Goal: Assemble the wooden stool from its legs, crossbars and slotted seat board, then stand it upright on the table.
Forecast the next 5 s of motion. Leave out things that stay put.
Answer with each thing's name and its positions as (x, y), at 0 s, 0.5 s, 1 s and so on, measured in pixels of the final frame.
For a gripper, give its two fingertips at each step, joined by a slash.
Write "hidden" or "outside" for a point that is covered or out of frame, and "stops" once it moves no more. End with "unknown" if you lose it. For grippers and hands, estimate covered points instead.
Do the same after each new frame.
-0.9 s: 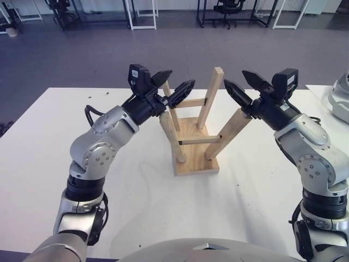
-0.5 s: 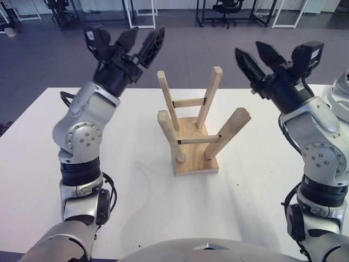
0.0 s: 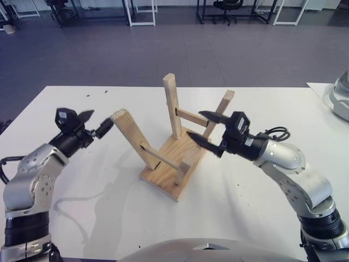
wooden stool: (171, 144) (171, 143) (181, 150) (190, 156) (193, 153) (193, 147) (195, 154) (196, 145) (200, 117) (201, 135) (201, 148)
left gripper: (94, 110)/(113, 118) (127, 171)/(136, 191) (128, 168)/(139, 186) (131, 166)/(143, 183) (134, 170)/(148, 188) (135, 163)/(147, 184) (137, 164)/(146, 185) (144, 160)/(149, 177) (148, 121)/(153, 133) (147, 122)/(150, 122) (146, 123)/(148, 114)
right gripper: (198, 112)/(186, 132) (225, 103)/(215, 115) (237, 126)/(229, 141) (246, 151)/(239, 168) (244, 171)/(234, 185) (253, 158)/(245, 172) (250, 162)/(244, 179) (243, 153)/(238, 171) (251, 116)/(244, 127) (253, 120)/(252, 118) (254, 123)/(259, 111)

